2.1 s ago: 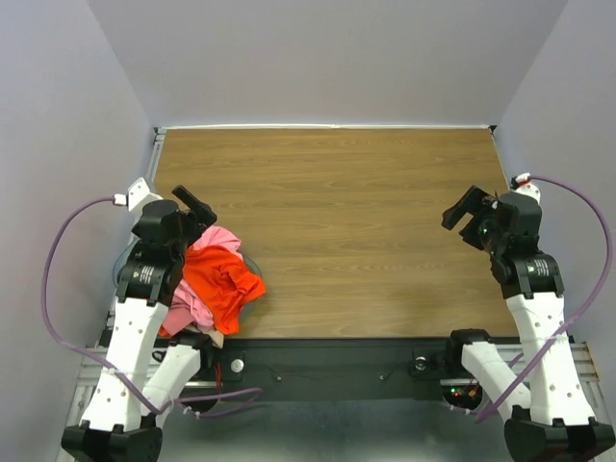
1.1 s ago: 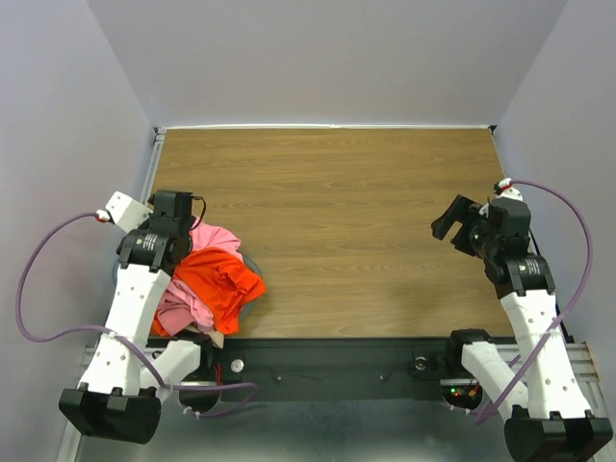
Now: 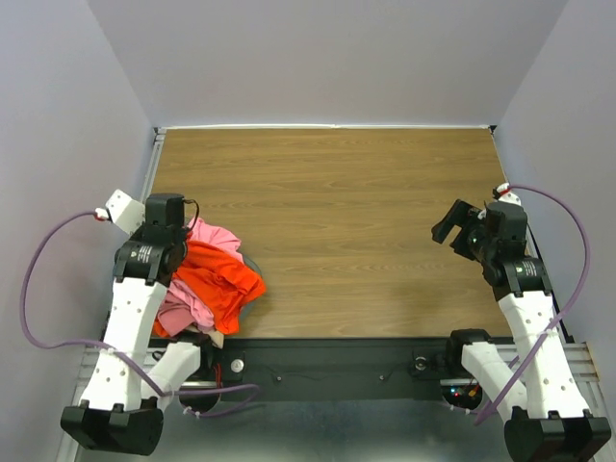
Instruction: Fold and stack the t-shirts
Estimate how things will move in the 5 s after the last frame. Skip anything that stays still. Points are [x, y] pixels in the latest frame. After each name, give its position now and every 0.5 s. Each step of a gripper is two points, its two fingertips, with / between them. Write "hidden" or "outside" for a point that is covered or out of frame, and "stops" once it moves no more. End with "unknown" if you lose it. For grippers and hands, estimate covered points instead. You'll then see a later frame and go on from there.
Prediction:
orange t-shirt: [205, 282] [274, 206] [378, 148] [360, 241] [360, 241] [360, 241] [361, 239] [367, 229] stops
robot's left gripper: [167, 235]/[167, 235] [262, 133]/[262, 133] [325, 101]/[325, 101] [248, 203]/[278, 190] [289, 273]/[320, 267] [302, 316]/[332, 312] [319, 307]/[319, 307] [280, 237]/[280, 237] [266, 218]/[266, 218] stops
robot's right gripper: [434, 227]/[465, 241] [428, 228]/[457, 241] [432, 227]/[462, 241] [432, 228]/[462, 242] [434, 241]/[463, 260] [439, 237]/[465, 259] [441, 240]/[467, 262] [438, 245]/[464, 267] [406, 225]/[428, 241] [386, 214]/[402, 224] [389, 220]/[394, 223]

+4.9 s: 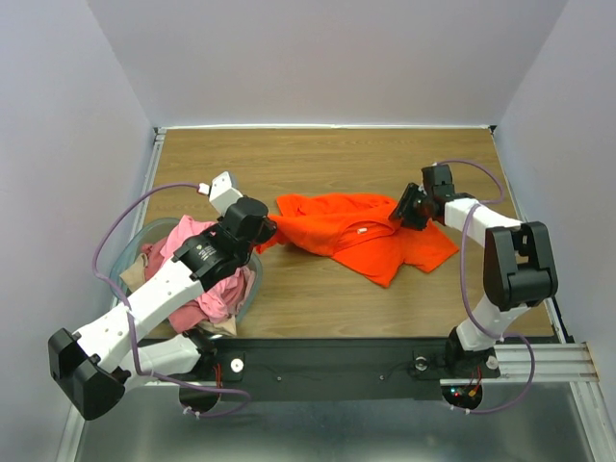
orange t-shirt: [364, 233] [364, 233] [348, 183] [335, 152] [338, 159] [347, 195] [362, 234] [362, 234] [368, 229] [390, 207] [400, 197]
robot's left gripper: [263, 219]/[263, 219] [262, 216]/[262, 216] [234, 155]/[234, 155] [228, 57]/[228, 57] [244, 28]/[244, 28] [270, 213]/[270, 213] [310, 315]/[335, 307] [320, 264]/[352, 259] [288, 238]/[319, 228] [281, 241]/[311, 232] [276, 228]/[302, 215]
robot's right gripper: [388, 217]/[398, 223] [393, 210]/[393, 210] [444, 126]/[444, 126] [425, 61]/[425, 61] [439, 18]/[439, 18] [443, 180]/[443, 180] [451, 232]/[473, 244] [413, 232]/[443, 246] [407, 240]/[436, 254] [439, 174]/[467, 181] [441, 160]/[472, 169]

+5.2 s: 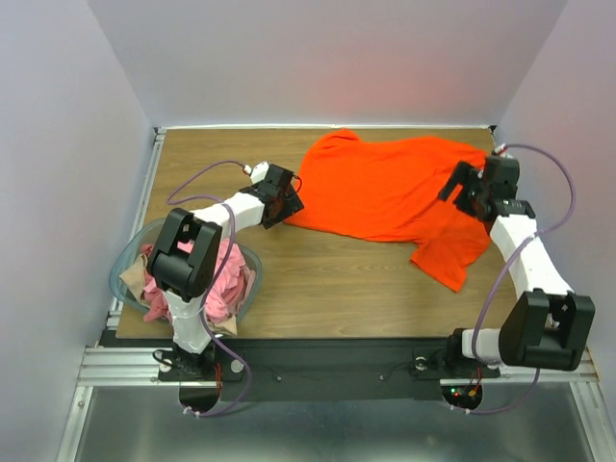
orange t-shirt: [400, 197] [400, 197] [400, 199] [400, 197] [400, 193] [399, 189] [413, 212] [417, 236] [391, 236] [371, 229] [377, 187]
robot's left gripper: [277, 219]/[299, 207] [284, 218]/[293, 213] [287, 219]/[287, 219] [286, 221]/[286, 221] [285, 218]/[285, 218] [272, 173]/[272, 173] [192, 128]/[192, 128] [188, 144]/[188, 144] [272, 147]/[272, 147] [279, 137]/[279, 137] [272, 136]/[272, 136]
robot's right gripper: [441, 192]/[470, 207] [449, 219]/[474, 241] [436, 269]/[458, 294] [438, 272]/[452, 287] [446, 265]/[446, 265] [505, 170]/[505, 170] outside outside [472, 170]/[472, 170] [441, 151]/[441, 151] [457, 138]/[457, 138]

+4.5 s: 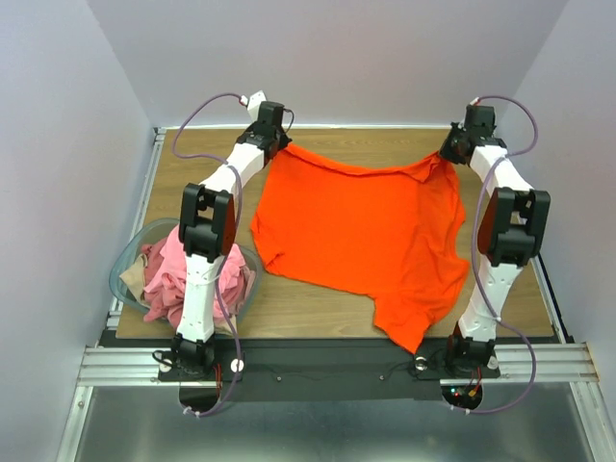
orange t-shirt: [371, 232] [377, 190] [383, 149] [381, 181] [373, 229] [372, 240] [372, 240] [381, 226] [391, 203] stops
robot's left gripper: [280, 138]/[280, 138] [273, 135]/[273, 135] [211, 104]/[211, 104] [211, 101]/[211, 101] [264, 121]/[292, 107] [261, 139]/[289, 126] [274, 206]/[303, 197] [289, 209]/[316, 202] [294, 180]/[320, 173] [303, 208]/[330, 202] [303, 235]/[323, 229]
robot's right gripper: [441, 153]/[442, 153] [452, 143]/[452, 143] [583, 81]/[583, 81] [606, 82]/[606, 82] [463, 131]/[469, 134] [440, 155]/[468, 168] [429, 225]/[455, 242] [428, 208]/[452, 224] [443, 175]/[466, 193] [454, 200]/[478, 222] [451, 234]/[475, 257]

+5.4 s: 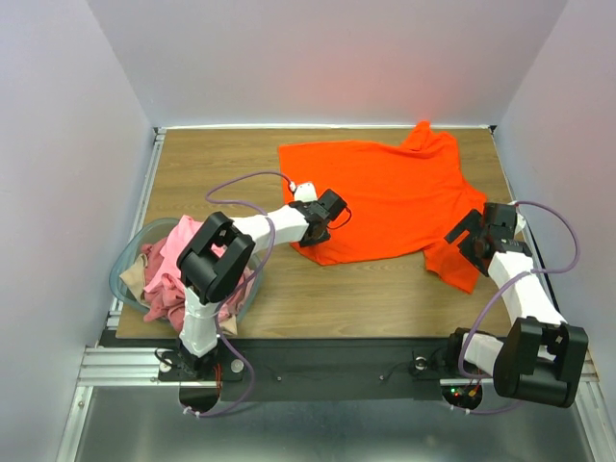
orange t-shirt: [390, 201] [387, 204] [384, 207] [384, 207] [384, 207] [384, 207] [384, 207] [384, 207] [381, 205] [374, 202] [394, 207]
robot's left gripper: [309, 240]/[319, 236] [309, 246]/[311, 245] [306, 251]/[311, 250] [306, 262]/[314, 259] [302, 265]/[303, 265] [303, 269]/[303, 269] [302, 263]/[302, 263] [302, 260]/[302, 260] [298, 260]/[298, 260] [290, 242]/[290, 242] [275, 179]/[275, 179]
robot's right gripper: [451, 240]/[475, 263] [452, 240]/[476, 263] [451, 241]/[476, 264] [451, 241]/[476, 264] [450, 245]/[475, 267] [452, 248]/[475, 272] [445, 265]/[464, 291] [450, 277]/[463, 296] [453, 281]/[453, 281] [471, 233]/[471, 233] [541, 158]/[541, 158]

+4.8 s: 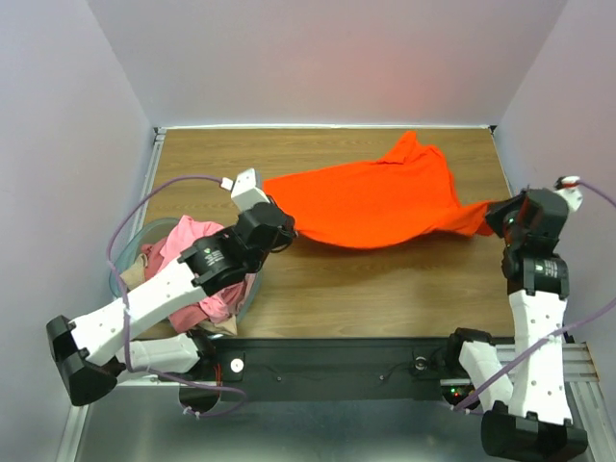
orange t-shirt: [380, 198] [409, 216] [423, 233] [377, 232] [367, 214] [365, 214] [364, 220] [363, 226] [363, 226] [364, 225] [368, 223]
robot's left gripper: [288, 219]/[288, 219] [246, 149]/[246, 149] [226, 136]/[226, 136] [263, 136]/[263, 136] [268, 133]/[268, 133] [269, 144]/[269, 144] [265, 151]/[265, 151] [249, 162]/[271, 154] [261, 140]/[286, 129] [275, 166]/[297, 155] [273, 176]/[295, 162]
robot's right gripper: [492, 204]/[492, 204] outside outside [487, 130]/[487, 130] [447, 135]/[447, 135] [447, 154]/[447, 154] [441, 196]/[441, 196] [422, 204]/[443, 220] [415, 164]/[439, 181] [422, 171]/[444, 187] [428, 163]/[450, 179]

